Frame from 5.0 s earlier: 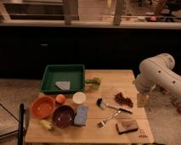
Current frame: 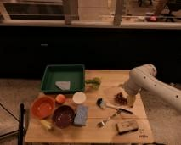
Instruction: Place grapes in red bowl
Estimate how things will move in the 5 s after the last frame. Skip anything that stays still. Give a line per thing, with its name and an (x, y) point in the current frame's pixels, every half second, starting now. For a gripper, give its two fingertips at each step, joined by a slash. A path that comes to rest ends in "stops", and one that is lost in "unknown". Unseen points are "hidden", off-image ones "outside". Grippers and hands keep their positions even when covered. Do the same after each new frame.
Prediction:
dark red grapes: (123, 100) (124, 100) (124, 101) (124, 101) (124, 101) (125, 102) (125, 102) (125, 102) stops
robot's right gripper: (129, 107)/(121, 90) (129, 107)/(120, 90) (128, 107)/(119, 91) (128, 108)/(119, 92) (128, 109)/(119, 93) (129, 110)/(119, 95) (129, 110)/(120, 96) (127, 108)/(122, 100) (126, 106)/(124, 102) (127, 105)/(125, 102) (126, 104)/(125, 103)

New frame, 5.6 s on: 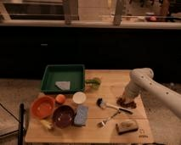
dark red grapes: (126, 104) (125, 103) (124, 103) (123, 103) (122, 102) (121, 102) (120, 102) (119, 101) (118, 101) (117, 101) (116, 100)
robot's right gripper: (126, 104)/(125, 103) (126, 104)/(125, 103) (127, 104)/(126, 103) (127, 101)/(126, 100) (128, 104)/(122, 95) (126, 102)/(121, 93) (125, 101)/(120, 91) (126, 105)/(117, 90) (126, 105)/(116, 90) (124, 107)/(115, 92) (124, 108)/(114, 94)

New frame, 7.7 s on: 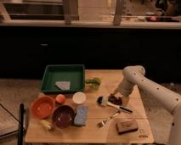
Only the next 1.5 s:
robot's right gripper: (124, 109)/(115, 96) (121, 106)/(116, 98) (119, 103)/(118, 102) (119, 103)/(118, 102)

